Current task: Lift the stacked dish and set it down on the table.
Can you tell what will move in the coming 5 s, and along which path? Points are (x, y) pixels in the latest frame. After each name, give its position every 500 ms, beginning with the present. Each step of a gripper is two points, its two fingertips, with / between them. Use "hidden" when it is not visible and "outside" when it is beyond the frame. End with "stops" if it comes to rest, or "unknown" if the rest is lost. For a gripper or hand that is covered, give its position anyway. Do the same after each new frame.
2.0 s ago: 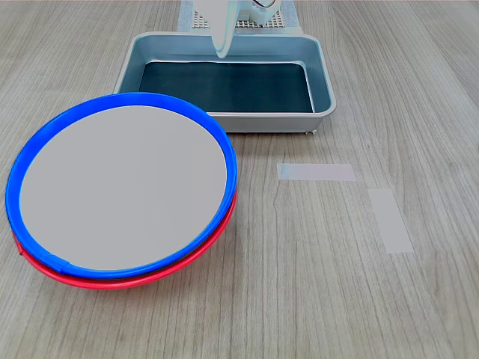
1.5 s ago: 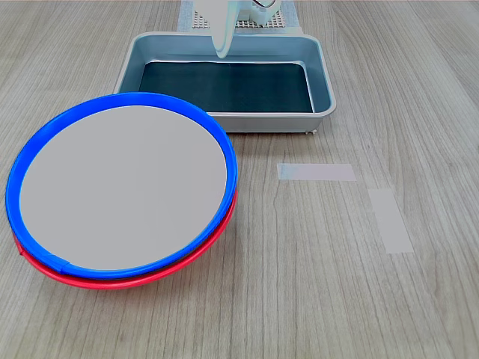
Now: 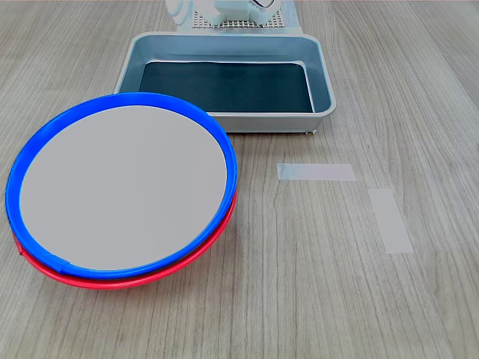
blue-rimmed dish: (122, 185) (122, 185) (120, 187) (116, 202) (121, 195) (126, 189) (127, 188) (126, 189) (124, 192) (122, 195) (122, 197)
red-rimmed dish: (123, 197) (123, 197) (122, 199) (119, 209) (120, 205) (122, 201) (122, 200) (121, 202) (120, 206) (119, 209) (117, 210)
white robot gripper: (173, 14)/(178, 22) (140, 103)/(147, 99) (153, 122)/(162, 114) (131, 104)/(140, 101) (150, 67)/(159, 70) (170, 29)/(178, 39) (168, 80)/(176, 81) (162, 112)/(169, 107) (156, 83)/(162, 81) (156, 77)/(162, 76) (166, 106)/(171, 102)

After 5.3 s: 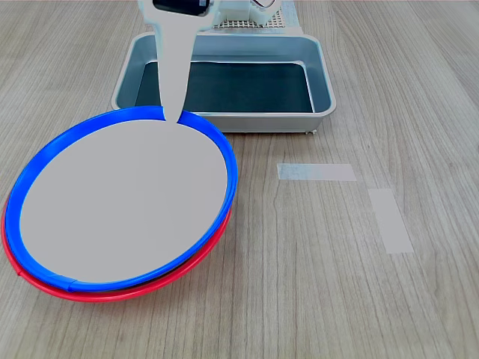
blue-rimmed dish: (121, 198) (113, 205) (105, 212) (99, 217) (101, 213) (104, 209) (96, 210) (88, 204) (79, 185) (259, 165) (330, 180)
red-rimmed dish: (117, 210) (111, 215) (106, 220) (101, 224) stops
white robot gripper: (171, 123)/(177, 117) (158, 119)/(165, 114) (144, 114)/(153, 111) (134, 112)/(144, 109) (138, 116)/(147, 112) (141, 120)/(150, 115) (123, 135)/(140, 129) (121, 152)/(141, 144) (109, 135)/(130, 132) (232, 117)/(231, 118) (285, 137)/(274, 133)

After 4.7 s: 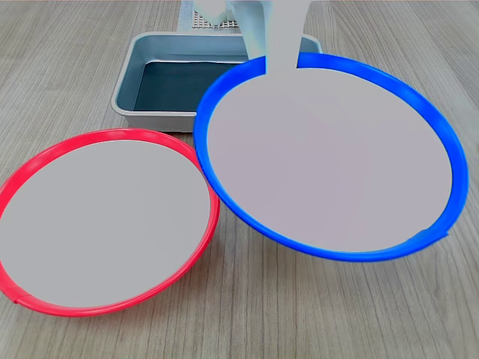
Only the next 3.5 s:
blue-rimmed dish: (331, 157) (329, 196) (327, 191) stops
white robot gripper: (281, 110)/(272, 112) (287, 155)/(276, 147) (293, 155)/(279, 150) (248, 51)/(245, 57) (225, 33)/(225, 40) (226, 46)/(226, 52) (227, 51)/(228, 57) (228, 51)/(228, 57)

